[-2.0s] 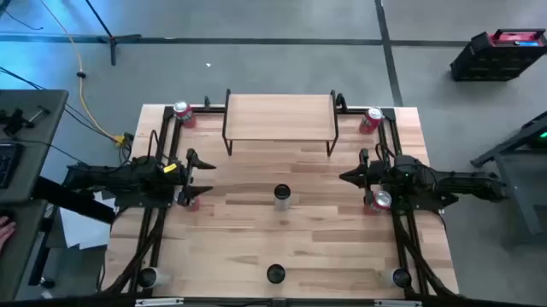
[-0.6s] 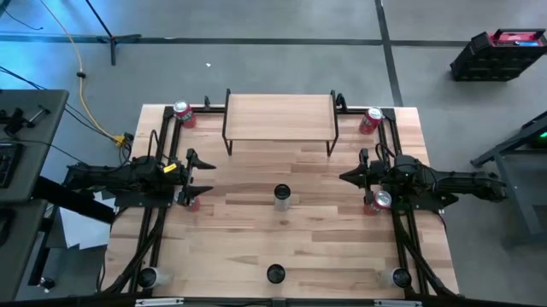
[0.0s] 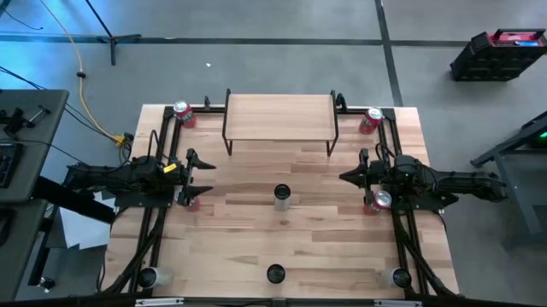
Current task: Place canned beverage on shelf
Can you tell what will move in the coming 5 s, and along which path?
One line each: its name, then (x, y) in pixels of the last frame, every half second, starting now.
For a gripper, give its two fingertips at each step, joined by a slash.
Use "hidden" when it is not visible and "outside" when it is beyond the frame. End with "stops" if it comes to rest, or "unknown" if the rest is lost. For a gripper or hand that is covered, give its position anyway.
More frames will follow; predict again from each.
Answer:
robot's left gripper: (216, 169)/(214, 187) (216, 169)/(214, 187) (215, 158)/(217, 174) (213, 153)/(217, 169) stops
robot's right gripper: (339, 177)/(339, 176) (339, 177)/(339, 176) (339, 174)/(339, 174) (355, 140)/(355, 140) (335, 159)/(334, 155) (320, 190)/(318, 174) (305, 189)/(306, 171) (288, 195)/(289, 175) (280, 192)/(283, 169) (284, 197)/(285, 174) (283, 200)/(285, 176)

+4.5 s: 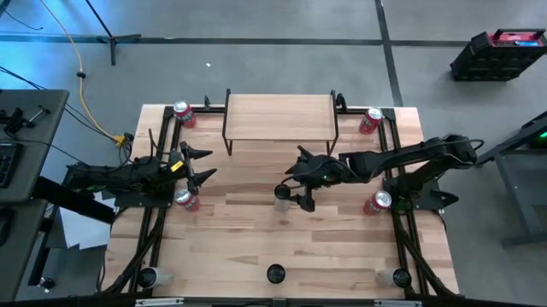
silver can with black top: (282, 197) (282, 197) (282, 197) (282, 197) (282, 197) (282, 197) (281, 197) (277, 179) (277, 135) (284, 89) (277, 72)
robot's right gripper: (284, 197)/(285, 174) (283, 200)/(285, 176) (281, 201)/(282, 178) (278, 203)/(281, 180) (279, 202)/(281, 183) (278, 201)/(280, 184) (278, 201)/(279, 187) (276, 185)/(275, 170) (279, 134)/(279, 117) (287, 85)/(290, 70) (277, 71)/(278, 56)

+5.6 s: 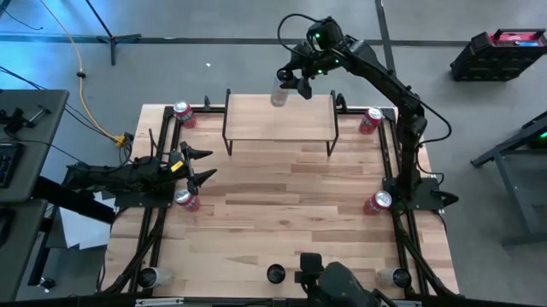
robot's right gripper: (281, 85)/(282, 72) (276, 87)/(277, 74) (276, 87)/(277, 75) (276, 89)/(277, 75) (275, 89)/(277, 74) (277, 89)/(278, 74) (275, 88)/(278, 74) (271, 89)/(276, 76) (272, 90)/(275, 78) (279, 81)/(280, 69) (281, 83)/(283, 71)

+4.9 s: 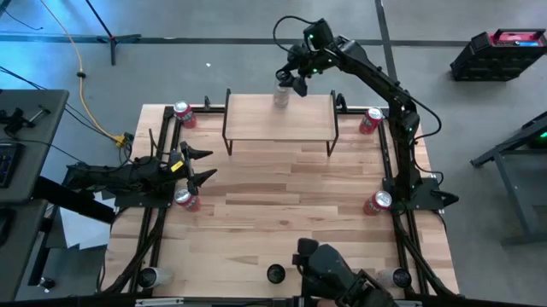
robot's right gripper: (280, 83)/(281, 71) (277, 87)/(279, 74) (278, 87)/(280, 74) (278, 88)/(280, 73) (278, 88)/(280, 72) (277, 88)/(278, 71) (275, 81)/(277, 63) (283, 100)/(284, 80) (280, 169)/(278, 146) (288, 248)/(288, 220) (289, 281)/(291, 255)

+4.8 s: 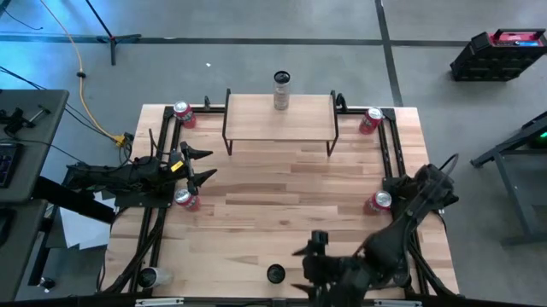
robot's right gripper: (292, 282)/(292, 255) (292, 302)/(293, 274) (287, 299)/(291, 274) (282, 292)/(290, 269) (276, 291)/(283, 268) (271, 288)/(279, 264) (266, 281)/(274, 258) (267, 276)/(273, 260) (267, 277)/(273, 261) (266, 279)/(273, 259) (264, 274)/(270, 257)

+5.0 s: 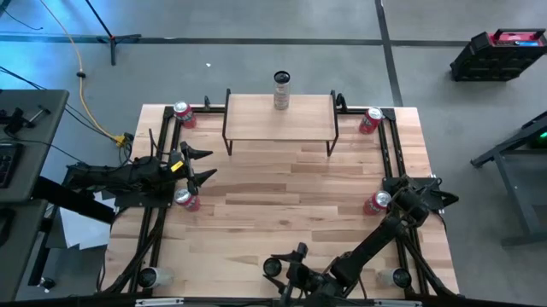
silver can with black top: (273, 268) (267, 246) (262, 224) (270, 170) (279, 127) (281, 117) stops
robot's right gripper: (264, 274)/(270, 257) (260, 279)/(264, 261) (251, 247)/(251, 228) (267, 174)/(265, 155) (280, 115)/(279, 101) (280, 111)/(276, 99) (280, 110)/(276, 98) (278, 109)/(275, 98) stops

